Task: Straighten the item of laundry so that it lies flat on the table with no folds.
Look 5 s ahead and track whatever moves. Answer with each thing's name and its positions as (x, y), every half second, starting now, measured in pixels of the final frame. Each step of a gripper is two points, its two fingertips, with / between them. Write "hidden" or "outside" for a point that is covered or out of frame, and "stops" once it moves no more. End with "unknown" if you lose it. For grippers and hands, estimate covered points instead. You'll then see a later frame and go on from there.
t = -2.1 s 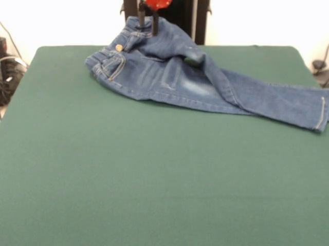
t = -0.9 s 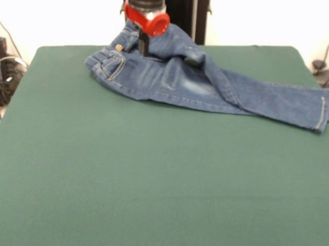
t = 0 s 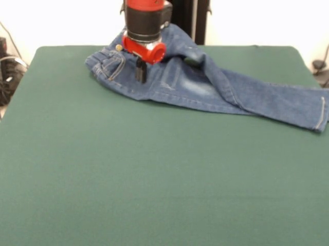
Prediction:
red and black gripper: (138, 80)/(143, 83) (129, 79)/(133, 81) (101, 76)/(105, 78) (86, 75)/(91, 77) (106, 73)/(111, 74) (136, 63)/(141, 64) (146, 54)/(150, 55) (150, 56)/(154, 58) (150, 56)/(154, 58) (149, 56)/(153, 57) (146, 56)/(150, 58)

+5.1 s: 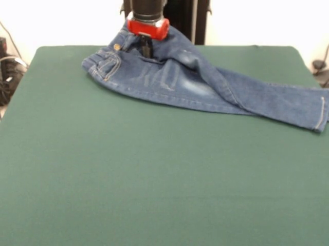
blue jeans: (194, 78) (194, 78) (194, 78) (193, 79) (190, 81) (185, 84) (183, 85) stops
red and black gripper: (145, 56)/(150, 58) (145, 57)/(149, 58) (144, 57)/(149, 58) (141, 57)/(146, 58) (131, 60)/(135, 62) (113, 61)/(117, 63) (98, 67)/(103, 68) (94, 74)/(100, 75) (113, 76)/(119, 77) (137, 77)/(144, 77) (146, 79)/(152, 79)

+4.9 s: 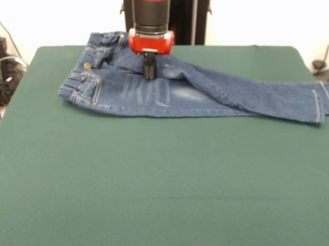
red and black gripper: (147, 78)/(153, 78) (145, 79)/(151, 79) (143, 79)/(149, 79) (142, 80)/(148, 80) (136, 80)/(143, 80) (114, 79)/(120, 80) (104, 78)/(110, 79) (123, 75)/(129, 76) (130, 69)/(136, 70) stops

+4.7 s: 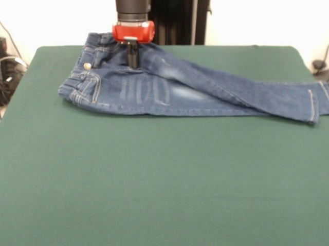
blue jeans: (181, 85) (181, 85) (181, 85) (178, 84) (172, 82) stops
red and black gripper: (130, 67)/(136, 67) (130, 67)/(136, 67) (130, 66)/(136, 67) (124, 65)/(130, 65) (113, 64)/(119, 64) (110, 64)/(116, 64) (107, 64)/(113, 64) (105, 66)/(111, 66) (100, 66)/(106, 67) (89, 63)/(94, 64) (75, 61)/(81, 62)

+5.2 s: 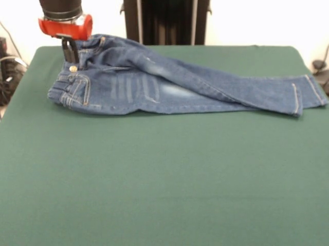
red and black gripper: (69, 61)/(76, 63) (87, 61)/(94, 62) (119, 59)/(125, 60) (137, 47)/(142, 49) (156, 38)/(161, 40) (165, 48)/(170, 50) (172, 55)/(176, 57) (191, 61)/(195, 63) (196, 63)/(199, 66) (198, 64)/(202, 66) (209, 55)/(213, 57)

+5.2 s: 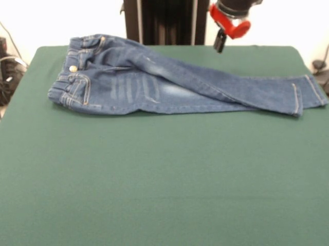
red and black gripper: (216, 49)/(220, 52) (198, 55)/(202, 58) (189, 61)/(191, 65) (191, 64)/(194, 67) (188, 66)/(191, 69) (186, 71)/(189, 74) (184, 75)/(187, 78) (188, 78)/(191, 81) (192, 79)/(195, 83) (191, 75)/(199, 89) (193, 77)/(200, 92)

